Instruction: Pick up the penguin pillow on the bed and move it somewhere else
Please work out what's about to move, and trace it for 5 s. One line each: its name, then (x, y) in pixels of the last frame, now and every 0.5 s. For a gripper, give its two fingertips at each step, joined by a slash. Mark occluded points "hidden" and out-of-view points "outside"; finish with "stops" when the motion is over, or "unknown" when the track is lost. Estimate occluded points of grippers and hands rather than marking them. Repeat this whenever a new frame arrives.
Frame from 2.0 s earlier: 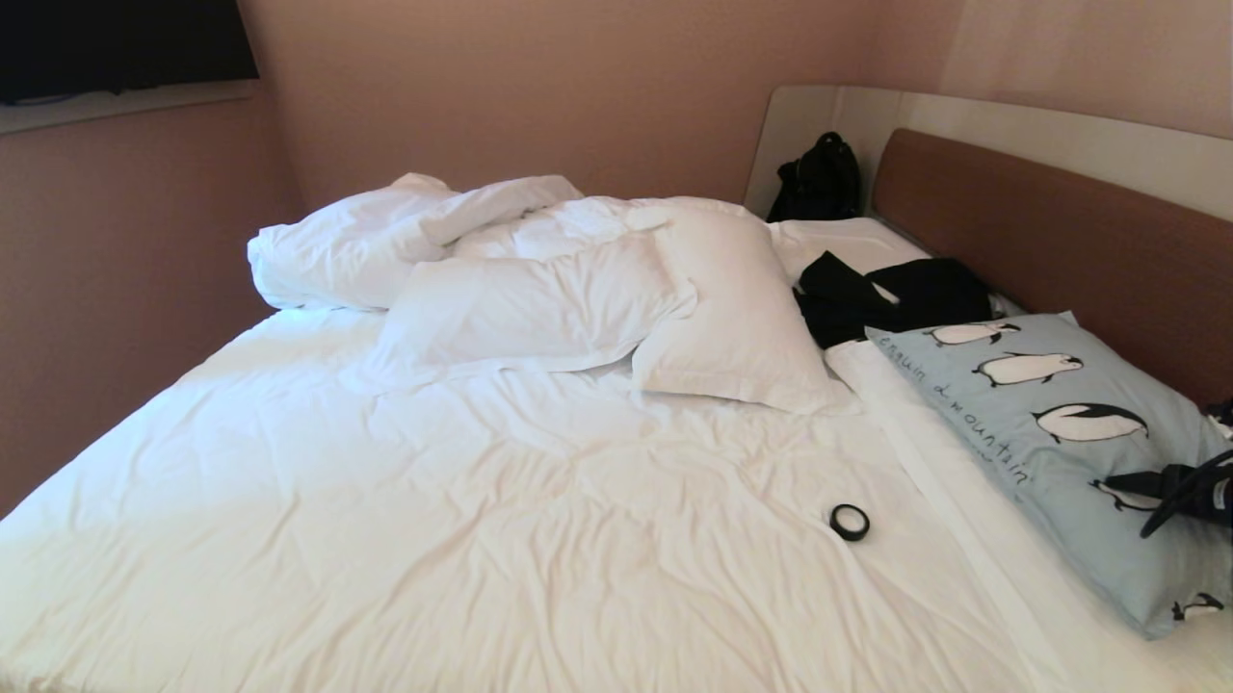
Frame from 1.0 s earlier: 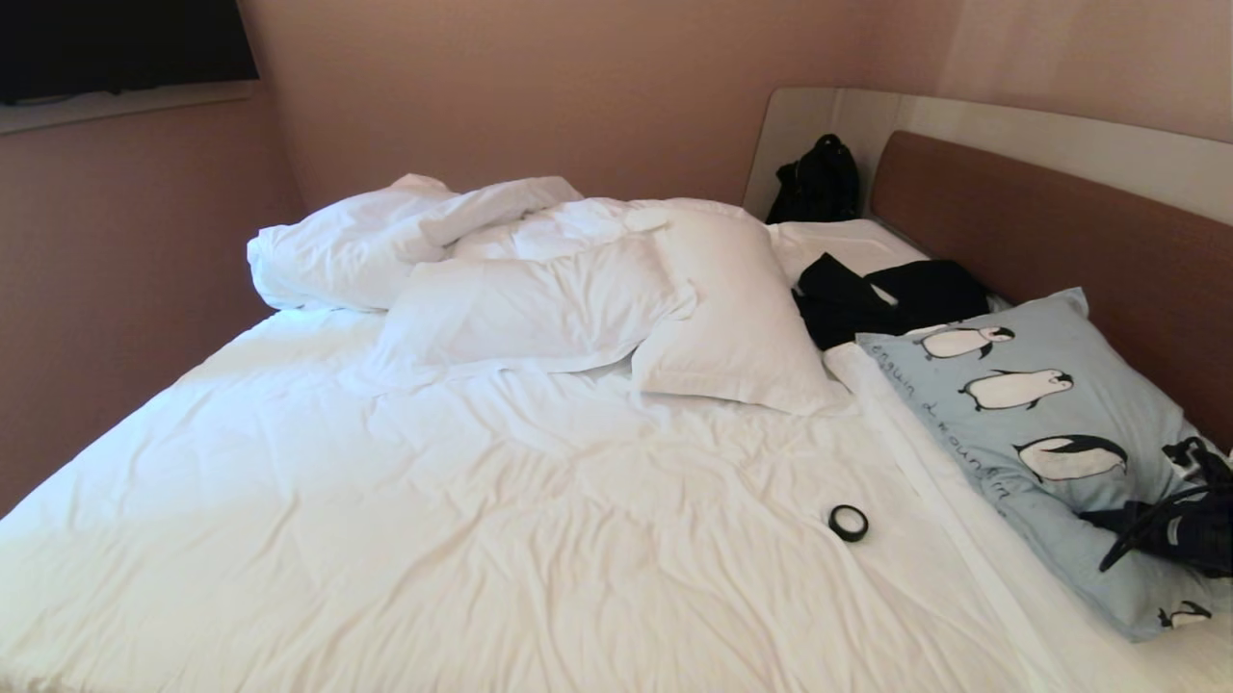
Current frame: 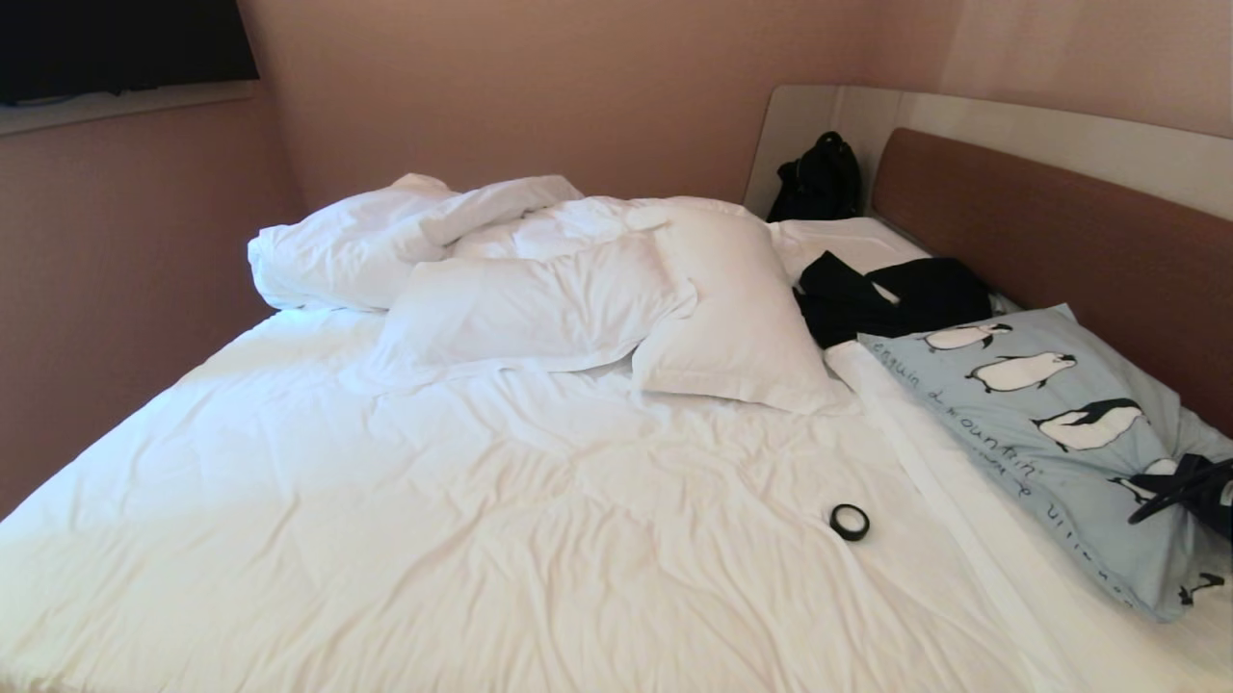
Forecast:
blue penguin pillow: (1060, 439) (1087, 431) (1106, 411) (1120, 393) (1163, 425) (1181, 455) (1177, 458) (1181, 464) (1218, 475) (1225, 503) (1225, 450)
robot's right gripper: (1122, 467)/(1124, 468) (1138, 436)/(1139, 437) (1207, 344)/(1208, 344) outside outside outside outside outside outside outside outside

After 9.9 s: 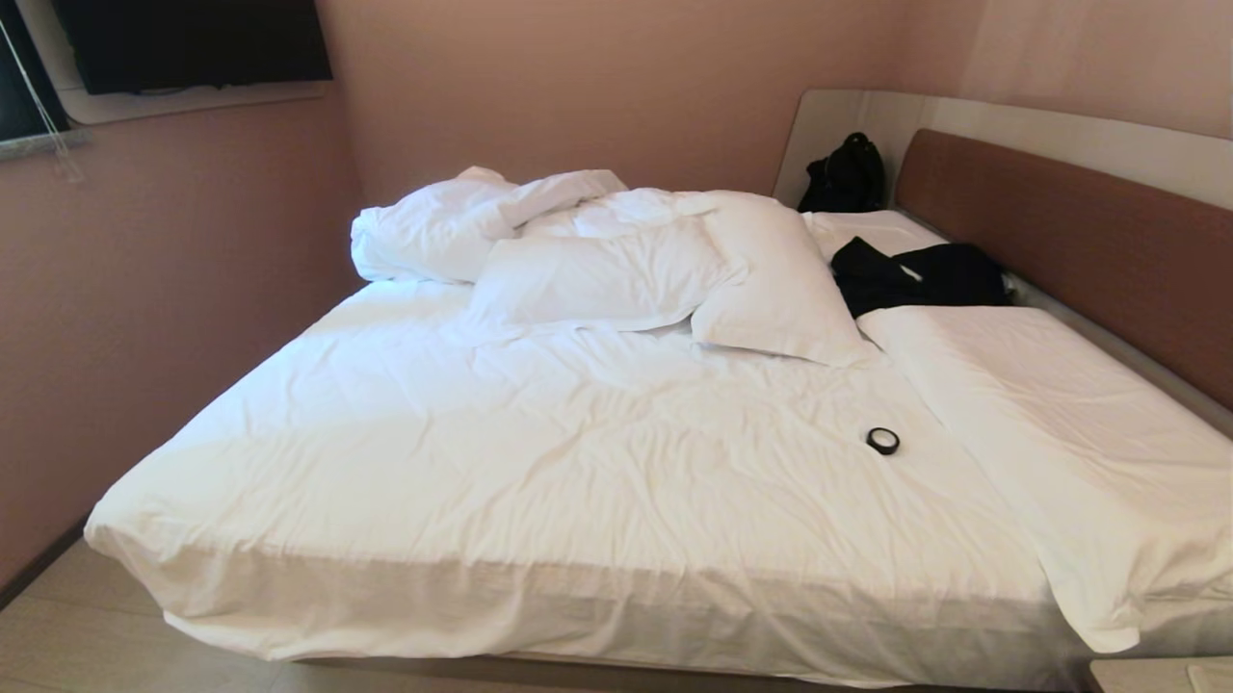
robot's right gripper: outside outside outside outside outside outside outside outside outside outside (1217, 438)/(1180, 347)

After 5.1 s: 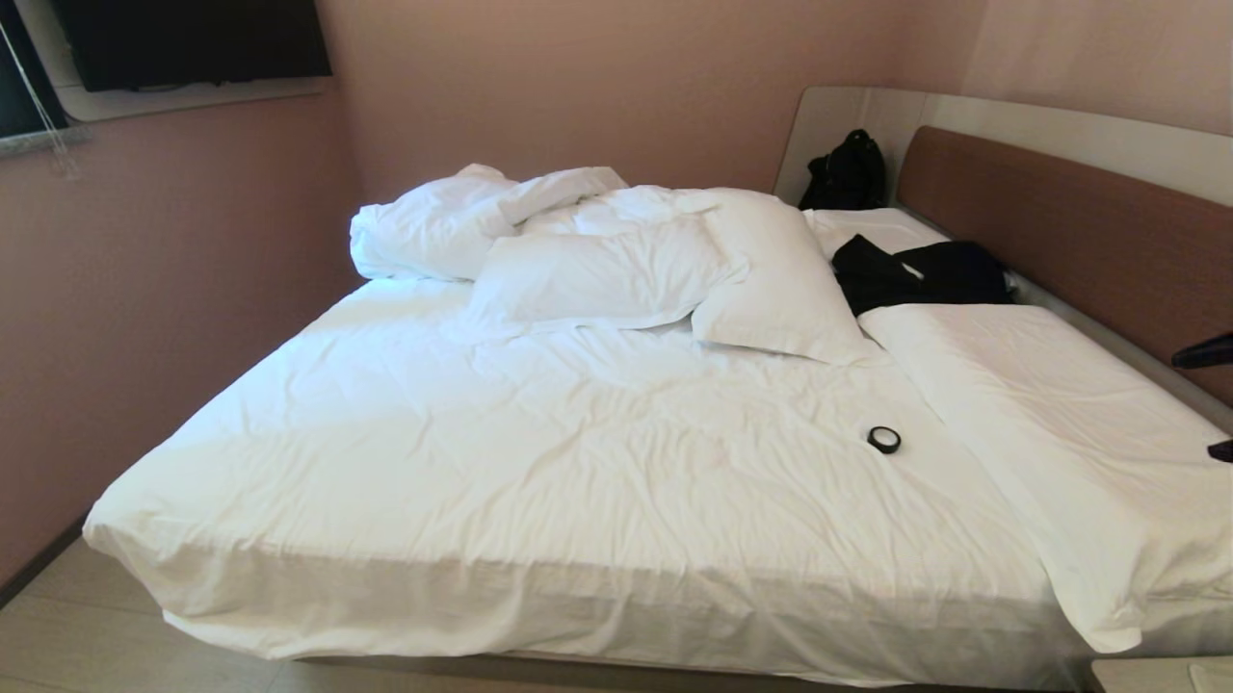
robot's right gripper: (1201, 433)/(1164, 347) (1087, 389)/(1087, 389) (1079, 405)/(1079, 405) (1163, 405)/(1162, 405) outside outside (1151, 438)/(1151, 438) (1179, 273)/(1179, 273) (1198, 190)/(1198, 190) (1199, 215)/(1200, 215) outside

